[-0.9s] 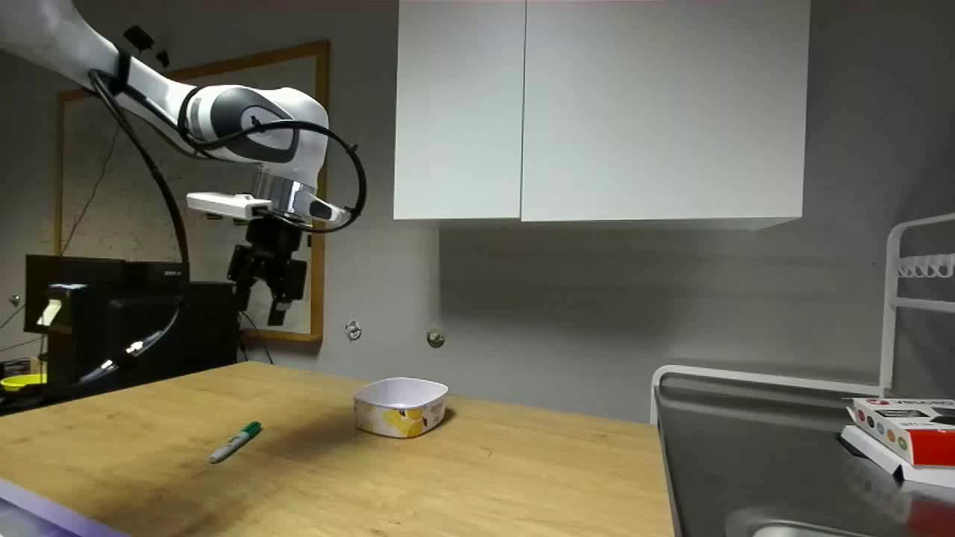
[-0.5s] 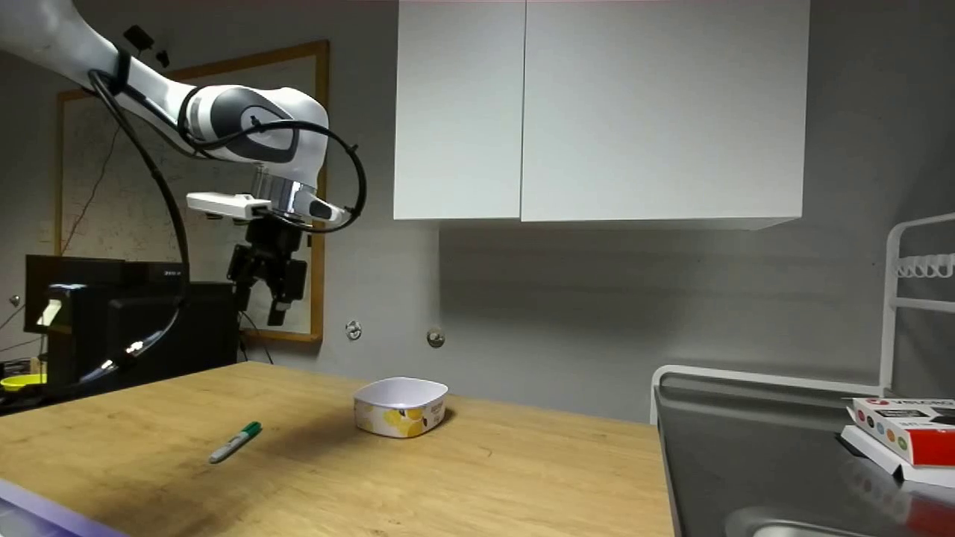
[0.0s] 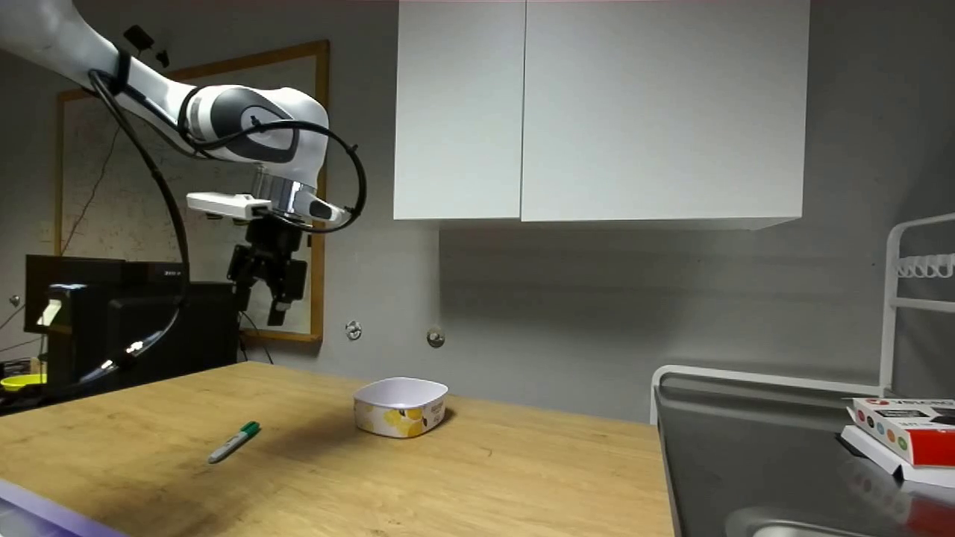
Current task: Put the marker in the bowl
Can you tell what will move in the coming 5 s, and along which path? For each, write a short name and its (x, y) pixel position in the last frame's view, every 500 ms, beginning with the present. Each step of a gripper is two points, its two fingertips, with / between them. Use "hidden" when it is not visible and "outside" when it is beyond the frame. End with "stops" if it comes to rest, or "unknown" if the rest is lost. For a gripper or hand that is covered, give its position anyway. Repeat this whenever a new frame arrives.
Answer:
green-capped marker: (234, 442) (234, 442) (234, 442) (234, 442) (234, 442) (235, 441) (238, 432) (253, 419) (263, 369) (304, 351) (351, 338)
gripper: (273, 326)/(240, 312) (273, 327)/(239, 315) (271, 350)/(230, 345) (270, 389)/(223, 386) (265, 425)/(216, 422) (255, 449)/(211, 447) (245, 450)/(231, 450) (251, 441)/(248, 441) (266, 394)/(263, 395) (310, 349)/(306, 349) (374, 326)/(371, 327)

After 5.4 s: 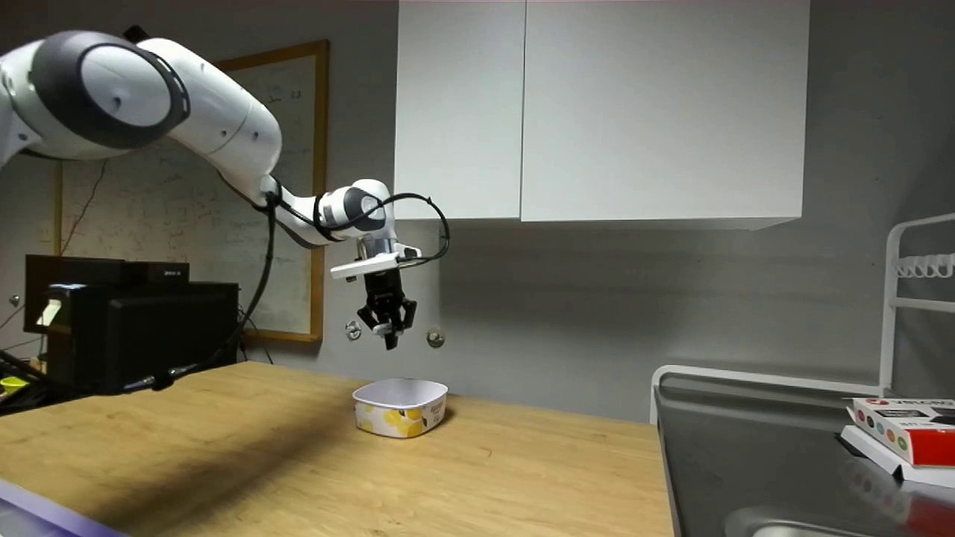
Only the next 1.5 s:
gripper: (395, 349)/(393, 349) (400, 387)/(397, 387) (406, 400)/(398, 400) (413, 393)/(384, 392)

